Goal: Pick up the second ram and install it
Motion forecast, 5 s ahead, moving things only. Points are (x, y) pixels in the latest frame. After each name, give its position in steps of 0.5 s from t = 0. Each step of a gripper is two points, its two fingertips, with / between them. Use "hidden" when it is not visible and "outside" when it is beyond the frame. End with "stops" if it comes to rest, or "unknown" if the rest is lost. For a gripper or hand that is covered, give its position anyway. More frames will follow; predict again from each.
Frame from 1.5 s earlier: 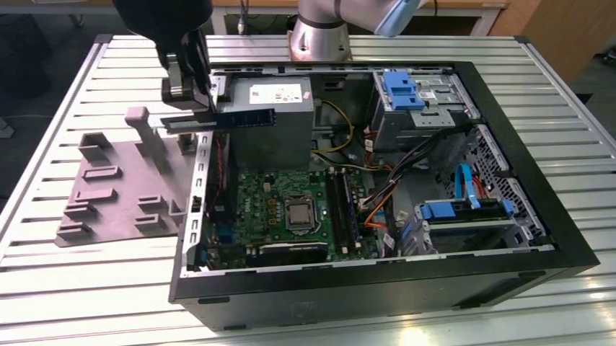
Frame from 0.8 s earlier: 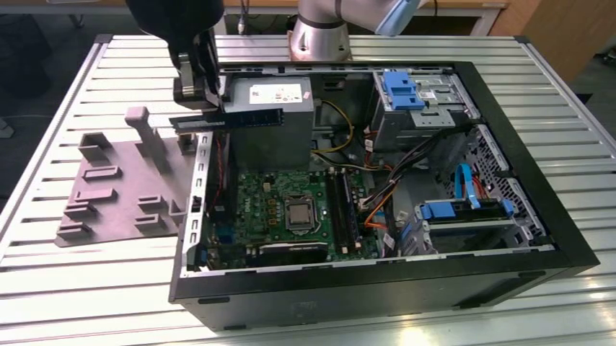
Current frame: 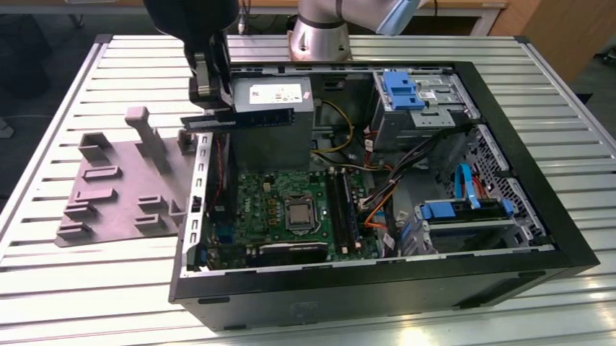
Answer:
dark blue RAM stick: (238, 120) (244, 120) (251, 120) (258, 119) (264, 119) (269, 119) (275, 119) (280, 119) (285, 119) (288, 120) (293, 122)
gripper: (230, 124)/(230, 125) (237, 124)/(237, 125) (243, 124)/(243, 125) (250, 123)/(250, 124) (256, 123)/(256, 124) (263, 123)/(263, 124) (268, 123)/(268, 124) (274, 122)/(274, 124) (278, 122)/(278, 124) (281, 123)/(281, 124) (285, 124)/(285, 125)

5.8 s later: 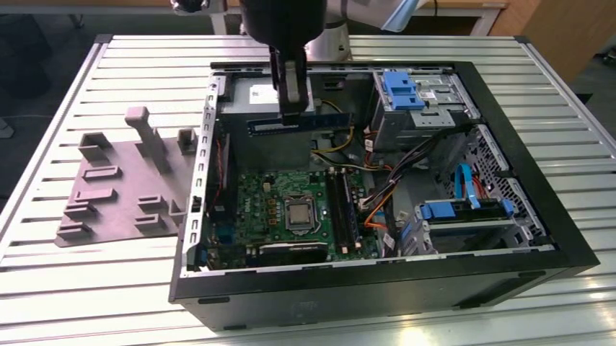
dark blue RAM stick: (299, 124) (301, 126) (303, 129) (303, 133) (304, 136) (305, 139) (305, 142) (306, 145) (306, 148) stops
gripper: (291, 127)/(291, 128) (294, 129)/(294, 130) (296, 133)/(296, 134) (296, 136)/(296, 137) (296, 139)/(297, 140) (297, 142)/(297, 143) (298, 146)/(298, 147) (298, 149)/(298, 150) (299, 152)/(299, 153) stops

